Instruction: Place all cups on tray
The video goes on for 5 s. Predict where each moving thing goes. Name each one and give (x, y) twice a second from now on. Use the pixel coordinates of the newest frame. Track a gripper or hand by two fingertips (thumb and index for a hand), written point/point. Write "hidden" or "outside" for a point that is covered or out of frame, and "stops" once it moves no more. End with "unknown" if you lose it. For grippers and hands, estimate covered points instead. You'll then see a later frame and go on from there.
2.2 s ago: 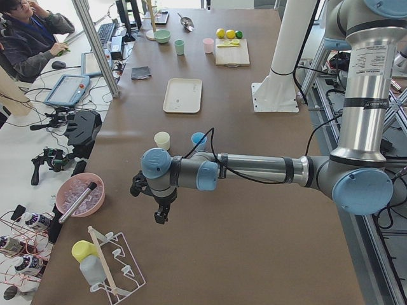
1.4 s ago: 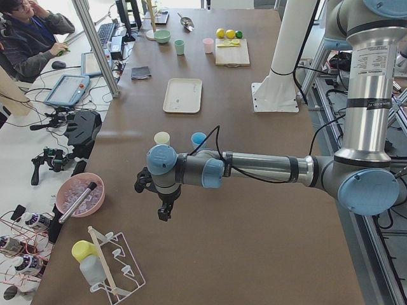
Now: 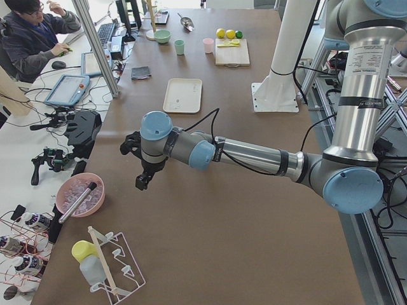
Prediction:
cream cup: hidden hidden hidden (162, 141) (163, 142) (163, 142) (164, 130) (166, 116) (168, 108) (171, 102) (171, 101)
hand on the left: (66, 47)/(70, 50) (68, 45)/(72, 48) (70, 44)/(74, 48) (70, 48)/(74, 51) (70, 48)/(74, 52) (69, 48)/(74, 52) (69, 47)/(73, 51) (68, 46)/(72, 49) (69, 41)/(73, 43) (71, 33)/(75, 36) (72, 32)/(76, 35)
hand on the right: (50, 6)/(48, 2) (59, 26)/(58, 26) (65, 39)/(65, 42) (66, 40)/(67, 44) (67, 40)/(67, 44) (67, 40)/(67, 44) (68, 40)/(68, 44) (68, 40)/(68, 44) (68, 37)/(67, 42) stops
robot's left gripper: (145, 187)/(160, 170) (136, 182)/(152, 166) (143, 161)/(155, 146) (152, 145)/(159, 130) (153, 148)/(159, 135) (157, 147)/(161, 139) (158, 142)/(159, 140) (160, 122)/(160, 122) (168, 105)/(168, 105) (169, 104)/(169, 103) (169, 104)/(171, 98)
robot's right gripper: (202, 7)/(199, 1) (197, 7)/(194, 2) (187, 15)/(187, 10) (184, 26)/(186, 22) stops

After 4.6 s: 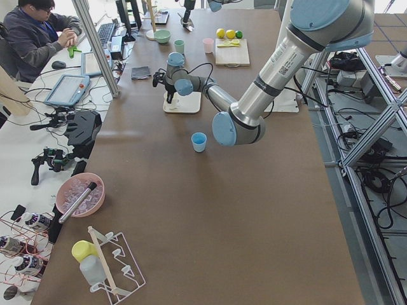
hand on the right: (67, 33)/(65, 37) (68, 35)/(67, 40) (70, 37)/(69, 43) stops
robot's left gripper: (169, 104)/(169, 103) (168, 103)/(171, 95) (163, 106)/(168, 93) (163, 108)/(168, 95) (163, 108)/(168, 95) (163, 108)/(168, 96) (163, 108)/(168, 96) (164, 108)/(168, 96) (164, 108)/(169, 96) (164, 109)/(169, 97) (174, 122)/(179, 109)
robot's right gripper: (185, 28)/(187, 23) (185, 28)/(187, 24) (179, 35)/(181, 29) (179, 43)/(181, 37) (181, 44)/(181, 41) (178, 43)/(178, 43) (174, 53)/(175, 53) (178, 67)/(178, 67) (181, 73)/(181, 72) (176, 72)/(180, 66) (174, 58)/(178, 52)

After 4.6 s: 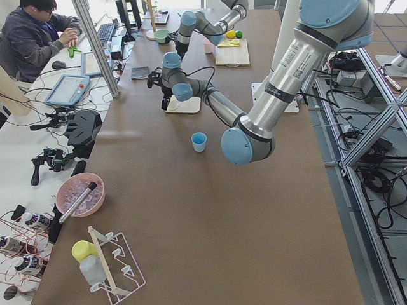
blue cup: (199, 142) (199, 142) (199, 142) (199, 142) (198, 140) (190, 117) (188, 105) (190, 102) stops
hand on the left: (73, 30)/(78, 34) (74, 31)/(78, 34) (74, 32)/(78, 35) (74, 33)/(79, 36) (70, 46)/(74, 48) (68, 49)/(73, 52) (68, 51)/(72, 54) (67, 50)/(71, 54) (66, 49)/(70, 53) (64, 47)/(68, 51) (63, 46)/(67, 49)
hand on the right: (71, 38)/(69, 44) (71, 38)/(69, 44) (71, 39)/(69, 44) (71, 39)/(69, 44) (72, 39)/(74, 43) (78, 26)/(81, 31) (80, 20)/(83, 25) (78, 20)/(81, 24) (80, 20)/(84, 23) (89, 21)/(93, 22) (95, 21)/(101, 21)
robot's left gripper: (165, 110)/(170, 98) (177, 127)/(182, 114) (187, 149)/(193, 136) (192, 153)/(198, 142) (196, 144)/(196, 144) (187, 118)/(187, 117) (186, 103)/(186, 103) (189, 100)/(189, 100) (176, 102)/(181, 91) (167, 108)/(173, 96) (166, 110)/(172, 98)
robot's right gripper: (175, 70)/(180, 64) (175, 55)/(178, 49) (180, 43)/(183, 37) (182, 40)/(184, 34) (183, 39)/(185, 33) (185, 39)/(187, 33) (185, 39)/(187, 33) (185, 39)/(188, 33) (188, 37)/(190, 31) (202, 33)/(202, 28) (208, 38)/(209, 32)

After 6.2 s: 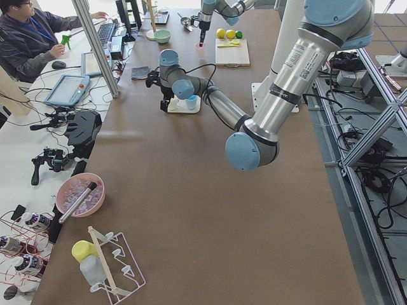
pink cup: (201, 51) (198, 59) (194, 68) (191, 76) stops
robot's left gripper: (165, 111)/(172, 99) (166, 112)/(172, 99) (166, 112)/(172, 99) (166, 112)/(172, 100) (166, 112)/(173, 100) (162, 114)/(169, 102) (145, 122)/(155, 110) (125, 156)/(140, 140) (145, 217)/(159, 197) (162, 238)/(172, 216) (166, 241)/(173, 217)
robot's right gripper: (201, 47)/(201, 47) (193, 54)/(193, 53) (194, 64)/(194, 64) (191, 72)/(192, 72) (188, 72)/(191, 67) (179, 48)/(182, 42) (178, 17)/(178, 11) outside outside (208, 8)/(207, 3) (206, 12)/(205, 6)

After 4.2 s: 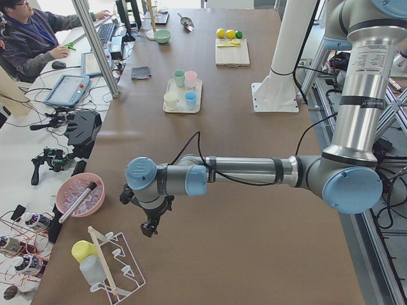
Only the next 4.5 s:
hand on the right: (104, 15)/(111, 13) (102, 12)/(107, 9) (100, 9)/(103, 5) (97, 6)/(100, 1) (97, 5)/(100, 1) (96, 5)/(100, 1) (96, 5)/(100, 1) (96, 5)/(100, 1) (98, 8)/(103, 4) (99, 10)/(105, 6)
robot's left gripper: (155, 231)/(168, 210) (164, 240)/(172, 217) (167, 239)/(173, 215) (171, 235)/(176, 211) (168, 232)/(174, 209) (167, 232)/(173, 209) (167, 232)/(173, 209) (167, 232)/(173, 209) (166, 231)/(173, 208) (164, 227)/(172, 204)
robot's right gripper: (207, 2)/outside (207, 10)/(206, 5) stops

